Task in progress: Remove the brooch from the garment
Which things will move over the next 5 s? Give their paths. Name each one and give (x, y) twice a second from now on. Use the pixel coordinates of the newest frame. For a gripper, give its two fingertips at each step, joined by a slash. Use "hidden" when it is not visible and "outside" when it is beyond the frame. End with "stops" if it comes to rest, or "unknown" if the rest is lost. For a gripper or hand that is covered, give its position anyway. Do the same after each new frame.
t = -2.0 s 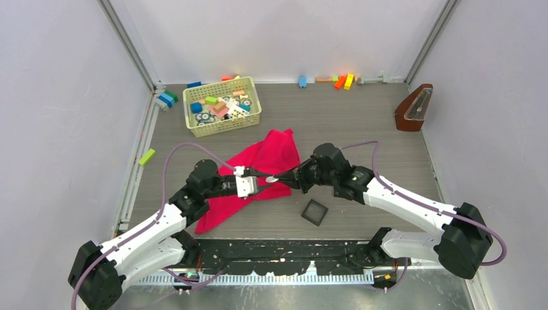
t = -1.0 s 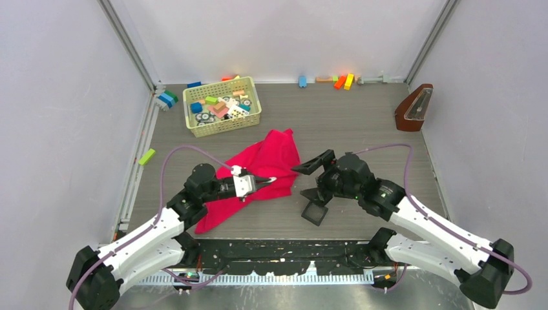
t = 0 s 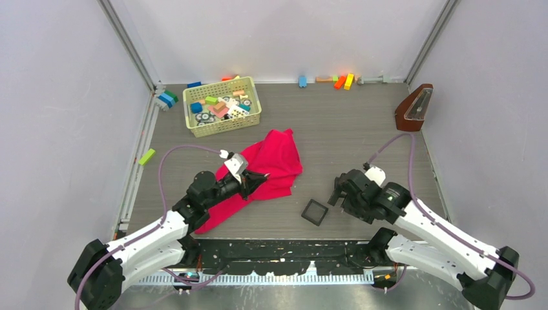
small round multicoloured brooch: (266, 176) (266, 176) (266, 176) (266, 176) (266, 176) (268, 178) (267, 177) (258, 183) stops
black square display box: (314, 212) (314, 212) (314, 212) (314, 212) (314, 212) (313, 212) (307, 208) (305, 206) (304, 204) (302, 201) (300, 195)
robot's left gripper: (265, 176)/(266, 177) (266, 177)/(266, 177) (266, 177)/(266, 178) (266, 177)/(266, 178) (266, 177)/(267, 178) (267, 179)/(268, 180) (268, 178)/(269, 179) (259, 177)/(260, 177) (261, 180)/(264, 180) (248, 169)/(264, 173) (246, 167)/(260, 172)
robot's right gripper: (330, 202)/(355, 214) (315, 201)/(339, 213) (307, 205)/(330, 217) (305, 204)/(327, 216) (305, 205)/(326, 216) (305, 207)/(323, 216) (299, 203)/(317, 211) (297, 202)/(315, 208) (296, 201)/(315, 206) (295, 199)/(314, 203) (294, 194)/(312, 196)

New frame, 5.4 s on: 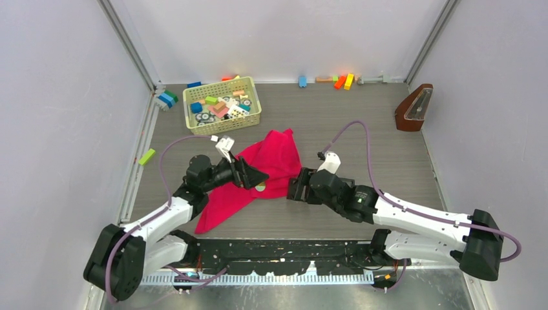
robot's left gripper: (258, 170)/(268, 175) (273, 180)/(280, 184) (278, 181)/(283, 186) (281, 183)/(285, 187) (280, 182)/(284, 186) (281, 179)/(286, 186) (283, 182)/(287, 187) (286, 184)/(287, 186) (286, 185)/(287, 187) (286, 186)/(287, 186) (282, 184)/(282, 184)
robot's right gripper: (290, 189)/(308, 190) (289, 185)/(306, 185) (288, 183)/(304, 183) (288, 184)/(304, 185) (292, 183)/(306, 184) (291, 185)/(306, 187) (288, 183)/(303, 185) (292, 183)/(306, 185) (293, 182)/(307, 184) (294, 185)/(309, 187) (306, 186)/(319, 189)

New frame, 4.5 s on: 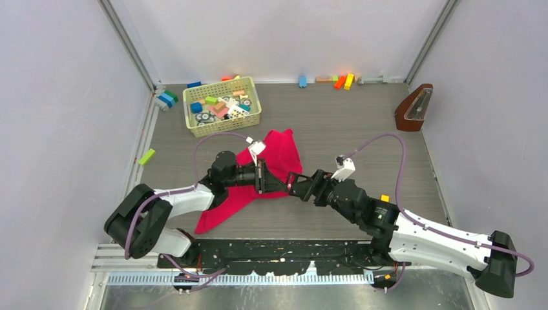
black square display box: (298, 185) (297, 184) (295, 184) (295, 185) (296, 186) (303, 187) (308, 189) (311, 190) stops
robot's left gripper: (286, 186)/(287, 186) (282, 184)/(282, 184) (281, 185)/(281, 185) (281, 186)/(281, 186) (280, 186)/(281, 186) (277, 185)/(283, 189) (259, 177)/(270, 182) (258, 181)/(267, 188) (255, 182)/(264, 189) stops
robot's right gripper: (294, 184)/(308, 186) (305, 185)/(320, 189) (307, 188)/(317, 190) (302, 192)/(310, 193) (303, 194)/(308, 194) (311, 196)/(313, 197) (319, 197)/(321, 197) stops

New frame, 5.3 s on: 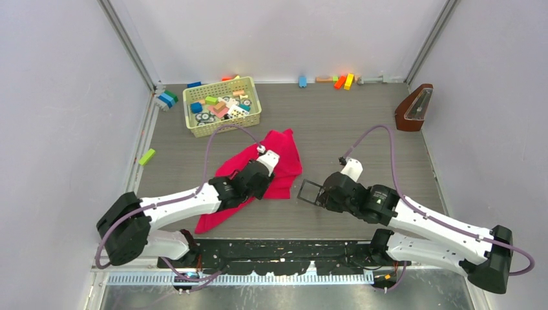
small round multicoloured brooch: hidden (283, 192) (291, 199) (293, 200) (295, 203) (298, 205) stops
black square display box: (313, 193) (301, 197) (296, 202) (295, 203) (297, 204) (299, 205) stops
robot's left gripper: (254, 178)/(263, 184) (278, 188)/(284, 196) (288, 194)/(293, 204) (289, 197)/(293, 206) (290, 198)/(294, 207) (289, 197)/(296, 212) (286, 194)/(293, 208) (287, 199)/(287, 200) (288, 201)/(288, 202) stops
robot's right gripper: (321, 199)/(323, 200) (310, 201)/(312, 201) (301, 205)/(303, 205) (300, 206)/(302, 206) (304, 205)/(306, 206) (304, 206)/(306, 206) (309, 205)/(313, 206) (307, 202)/(316, 203) (315, 201)/(317, 201) (308, 202)/(311, 203) (305, 204)/(307, 205)

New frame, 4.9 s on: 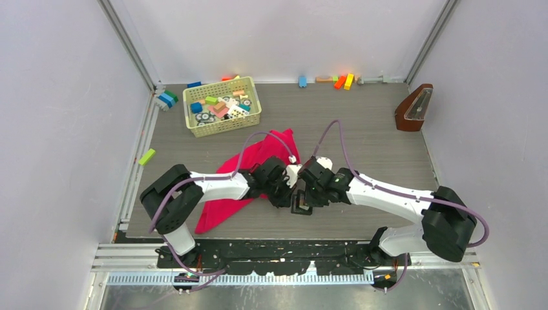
red garment: (254, 176) (254, 176) (254, 176) (254, 176) (254, 176) (254, 176) (253, 176) (253, 176) (259, 176) (270, 157) (255, 126)
small round multicoloured brooch: (301, 205) (302, 204) hidden (312, 204) (333, 201) (338, 201) stops
black square display box: (301, 204) (302, 204) (302, 204) (309, 203) (332, 200) (337, 201) stops
robot's left gripper: (290, 205)/(290, 205) (286, 204)/(286, 204) (271, 185)/(271, 186) (253, 175)/(254, 175) (245, 174)/(247, 174) (240, 171)/(247, 172) (223, 168)/(239, 168) (212, 176)/(230, 171) (227, 178)/(227, 177) (216, 143)/(217, 143) (182, 101)/(182, 101)
robot's right gripper: (305, 204)/(307, 204) (303, 204)/(307, 204) (294, 208)/(300, 209) (281, 209)/(285, 209) (314, 196)/(323, 198) (302, 189)/(317, 191) (285, 181)/(297, 183) (285, 180)/(285, 180) (313, 163)/(313, 163) (336, 142)/(336, 142) (348, 100)/(348, 100)

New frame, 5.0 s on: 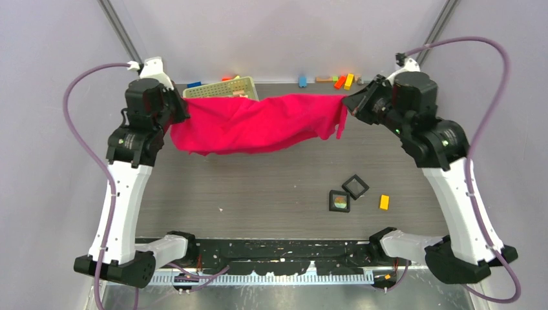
red garment: (255, 123) (258, 152) (256, 111) (251, 165) (257, 176) (258, 177) (258, 177) (267, 175) (263, 151) (249, 113) (251, 106)
robot's left gripper: (184, 102)/(185, 102) (176, 115)/(177, 115) (179, 87)/(180, 86) (204, 161)/(205, 161) (204, 172)/(204, 171) (204, 179)/(205, 179) (205, 182)/(206, 181) (208, 183)/(208, 182) (208, 161)/(209, 160) (160, 93)/(161, 93) (153, 103)/(154, 103)
robot's right gripper: (345, 100)/(345, 100) (353, 120)/(354, 120) (347, 82)/(347, 82) (315, 192)/(316, 192) (303, 210)/(317, 209) (290, 160)/(306, 161) (276, 148)/(290, 149) (298, 133)/(298, 134) (312, 113)/(312, 114) (335, 43)/(335, 43) (351, 48)/(351, 48)

